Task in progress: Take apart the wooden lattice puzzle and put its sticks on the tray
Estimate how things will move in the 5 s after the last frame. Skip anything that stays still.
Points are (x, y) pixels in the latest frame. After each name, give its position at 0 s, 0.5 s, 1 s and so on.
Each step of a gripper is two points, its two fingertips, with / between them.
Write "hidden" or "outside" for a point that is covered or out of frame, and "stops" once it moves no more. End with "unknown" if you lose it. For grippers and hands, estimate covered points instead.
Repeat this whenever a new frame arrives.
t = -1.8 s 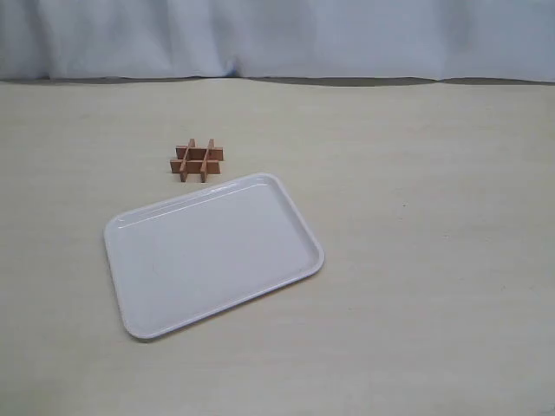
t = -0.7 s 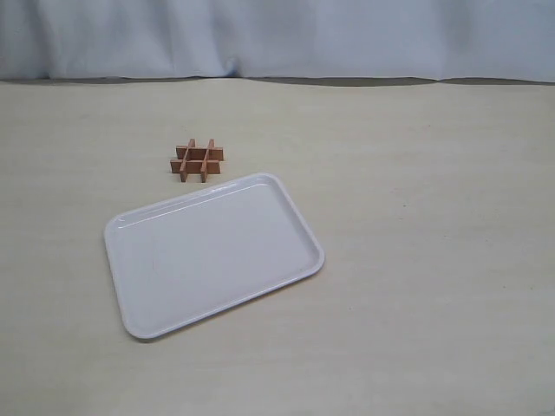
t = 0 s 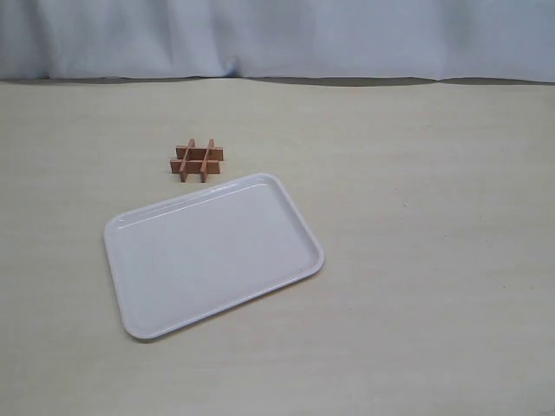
robot's left gripper: outside outside outside (134, 110)/(134, 110) (161, 152)/(163, 153) (149, 155)/(179, 165) (154, 163)/(183, 171) (167, 174)/(195, 178) (183, 178)/(186, 178) (182, 178)/(186, 179) (180, 164)/(184, 165)

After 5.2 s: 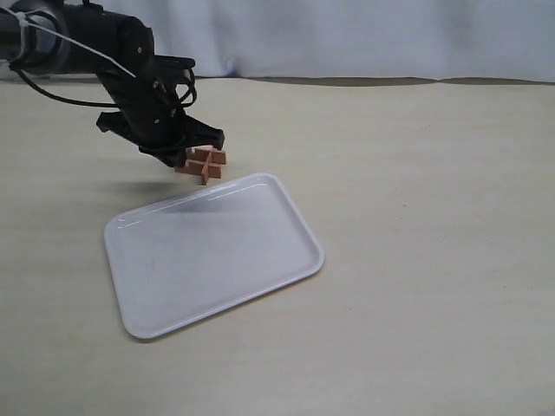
notched wooden stick: (188, 147) (201, 141) (258, 167) (290, 208) (266, 238) (260, 248) (258, 252) stops
robot's left gripper: (178, 163)/(181, 164) (184, 159)/(188, 160) (234, 184)/(236, 185) (263, 220)/(264, 222) (232, 257)/(234, 259) (236, 250)/(237, 253) (225, 242)/(234, 257) (209, 199)/(221, 214) (184, 166)/(204, 171) (206, 172)/(225, 179) (202, 169)/(222, 176)

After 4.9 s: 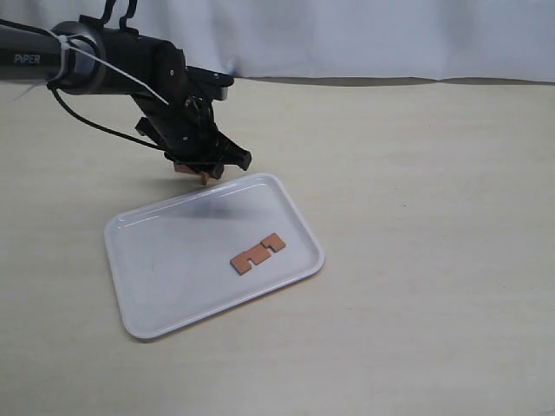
notched wooden stick: (210, 163) (210, 163) (213, 162) (213, 158) (210, 151) (207, 144) (229, 159) (251, 191) (248, 225) (247, 231) (247, 231)
robot's left gripper: (202, 169)/(222, 176) (198, 168)/(218, 175) (196, 180)/(215, 186) (200, 174)/(204, 176) (198, 176)/(202, 177) (195, 155)/(198, 157) (207, 152)/(211, 154) (234, 205)/(236, 208) (226, 223)/(236, 237) (224, 220)/(238, 240) (219, 205)/(231, 227)

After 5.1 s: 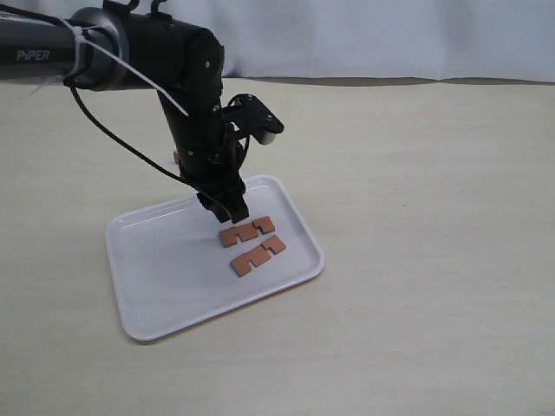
notched wooden stick: (258, 256) (258, 256) (258, 256) (258, 256) (258, 256) (258, 256) (258, 256) (258, 259) (259, 264) (261, 271) (262, 274)
notched wooden stick: (247, 231) (247, 231) (247, 231) (247, 231) (247, 231) (247, 231) (247, 231) (248, 235) (249, 239) (251, 244) (252, 247)
notched wooden stick: (196, 164) (196, 164) (196, 164) (196, 164) (196, 164) (196, 164) (197, 164) (205, 168) (213, 172) (219, 176) (227, 175)
white rectangular tray: (213, 257) (213, 257) (213, 257) (213, 257) (213, 257) (213, 257) (213, 257) (214, 259) (215, 263) (216, 268) (217, 270)
robot's left gripper: (215, 199)/(228, 221) (156, 163)/(175, 178) (145, 138)/(167, 149) (147, 126)/(190, 143) (161, 123)/(206, 134) (179, 144)/(220, 157) (181, 147)/(222, 159) (178, 148)/(218, 163) (180, 167)/(215, 187) (202, 168)/(231, 195) (217, 174)/(229, 186)

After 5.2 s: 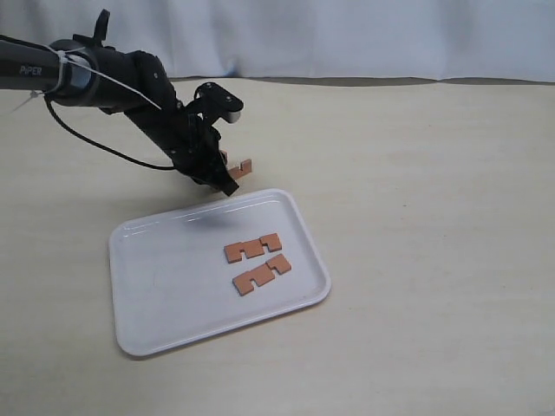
notched wooden stick: (231, 174) (231, 181) (234, 219) (234, 234) (233, 241) stops
notched wooden stick: (206, 152) (206, 152) (206, 152) hidden hidden (206, 152) (206, 152) (206, 152) (207, 155) (207, 160) (206, 165)
robot's left gripper: (223, 183)/(225, 185) (221, 177)/(223, 180) (222, 230)/(223, 231) (226, 237)/(227, 239) (223, 227)/(232, 241) (248, 188)/(259, 201) (249, 134)/(266, 146) (200, 115)/(211, 135) (203, 139)/(207, 162) (205, 166)/(206, 167) (207, 139)/(207, 140)

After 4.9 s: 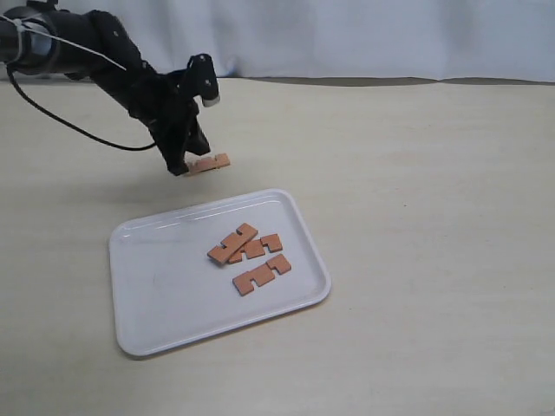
notched wooden stick: (206, 165) (206, 165) (206, 165) (202, 164) (200, 154) (220, 186) (245, 219) (255, 218) stops
robot's left gripper: (206, 152)/(206, 152) (198, 132)/(215, 154) (198, 149)/(215, 170) (198, 161)/(207, 172) (195, 137)/(203, 149) (207, 186)/(213, 198) (244, 209)/(249, 224) (252, 199)/(259, 216) (218, 134)/(218, 134) (152, 87)/(152, 87) (120, 16)/(120, 16)

